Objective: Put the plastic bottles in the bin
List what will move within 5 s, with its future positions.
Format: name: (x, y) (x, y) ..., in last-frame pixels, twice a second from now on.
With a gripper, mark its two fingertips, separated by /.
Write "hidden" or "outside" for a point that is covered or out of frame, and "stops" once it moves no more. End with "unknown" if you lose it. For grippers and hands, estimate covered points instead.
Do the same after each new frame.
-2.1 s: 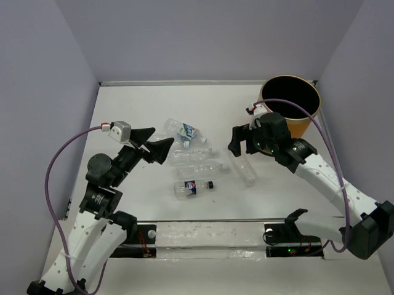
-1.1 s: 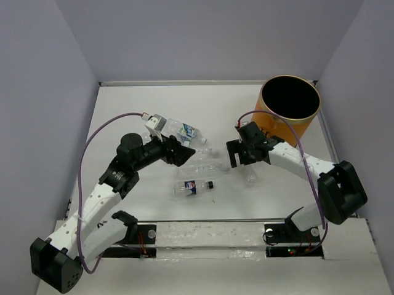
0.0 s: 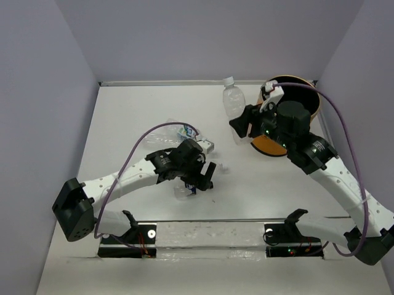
clear bottle with white cap: (235, 111) (269, 81) (290, 94) hidden hidden hidden hidden hidden hidden hidden hidden
Pepsi bottle with black cap: (193, 189) (193, 189) (193, 189) (200, 188) (226, 161) (258, 93) (281, 82) (283, 103) hidden hidden hidden
robot's left gripper: (192, 177)/(209, 186) (187, 179)/(204, 191) (187, 180)/(203, 193) (192, 186)/(203, 196) (224, 160)/(235, 170) (250, 80)/(264, 87) (280, 73)/(294, 80) (264, 81)/(283, 89) (153, 108)/(174, 104) (137, 148)/(154, 137) (139, 155)/(153, 142)
robot's right gripper: (232, 119)/(245, 115) (286, 68)/(303, 70) (283, 87)/(306, 91) (274, 96)/(295, 98) (276, 118)/(281, 118) (261, 149)/(262, 149) (250, 163)/(251, 163) (240, 168)/(240, 167) (208, 153)/(219, 147) (182, 129)/(195, 118) (172, 130)/(183, 117)

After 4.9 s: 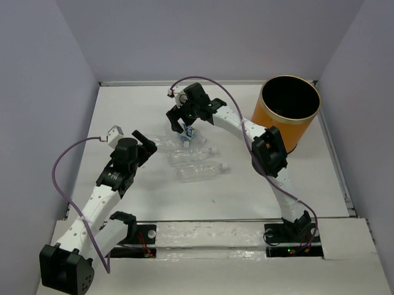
bottle with blue-green label: (185, 132) (187, 131) (188, 124) (232, 75) (301, 79) (278, 111) stops
clear bottle with white cap: (164, 144) (164, 145) (165, 145) (165, 144) (165, 141) (163, 139) (159, 129) (187, 76) (249, 69) (287, 90) (291, 103)
robot's left gripper: (138, 156)/(153, 143) (143, 153)/(156, 139) (146, 151)/(158, 137) (147, 151)/(158, 137) (149, 149)/(159, 134) (150, 144)/(159, 130) (148, 128)/(155, 118) (175, 73)/(184, 65) (242, 58)/(256, 55) (272, 77)/(295, 79) (229, 67)/(254, 69)
robot's right gripper: (173, 129)/(184, 117) (172, 134)/(181, 123) (174, 121)/(181, 113) (221, 56)/(234, 48) (300, 65)/(314, 67) (291, 74)/(314, 79) (271, 93)/(289, 94) (242, 139)/(253, 135) (239, 171)/(248, 168) (239, 176)/(248, 174) (232, 176)/(241, 173)

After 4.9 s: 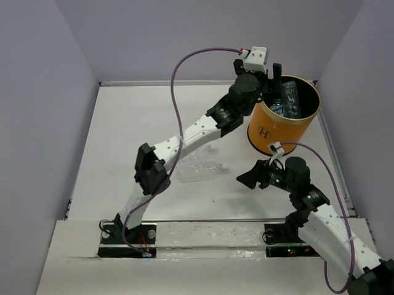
clear bottle with white cap: (191, 154) (191, 154) (191, 154) (191, 154) (197, 149) (244, 114) (291, 80) (284, 89) (275, 101) (271, 104) (271, 104)
large clear bottle with white cap: (201, 171) (201, 171) (201, 171) (201, 171) (202, 174) (203, 170) (204, 166) (202, 171) (203, 168) (204, 166) (205, 149)
robot's left gripper: (254, 65)/(279, 68) (152, 113)/(174, 109) (113, 128)/(136, 120) (116, 130)/(139, 123) (116, 130)/(139, 123) (124, 127)/(147, 122) (144, 128)/(166, 127) (166, 149)/(183, 145) (183, 174)/(198, 165) (186, 167)/(201, 156) (189, 157)/(201, 151)
robot's right gripper: (236, 178)/(245, 175) (206, 164)/(218, 155) (181, 148)/(191, 132) (178, 156)/(184, 139) (180, 151)/(184, 139) (185, 114)/(192, 102) (295, 50)/(312, 50) (280, 75)/(303, 77) (255, 92)/(277, 90) (238, 123)/(257, 117) (236, 132)/(254, 126)

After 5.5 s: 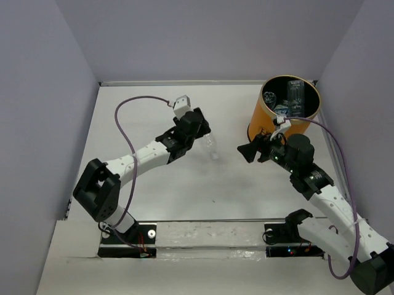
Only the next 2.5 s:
large clear bottle with white cap: (205, 135) (230, 78) (262, 67) (276, 85) (276, 97) (276, 96)
robot's left gripper: (195, 127)/(207, 123) (211, 57)/(225, 52) (256, 58)/(270, 57) (264, 65)/(286, 68) (263, 58)/(287, 64) (175, 94)/(201, 98)
robot's right gripper: (238, 146)/(251, 142) (240, 171)/(242, 171) (233, 179)/(235, 179) (232, 179)/(233, 179) (235, 174)/(236, 173) (236, 156)/(250, 149)

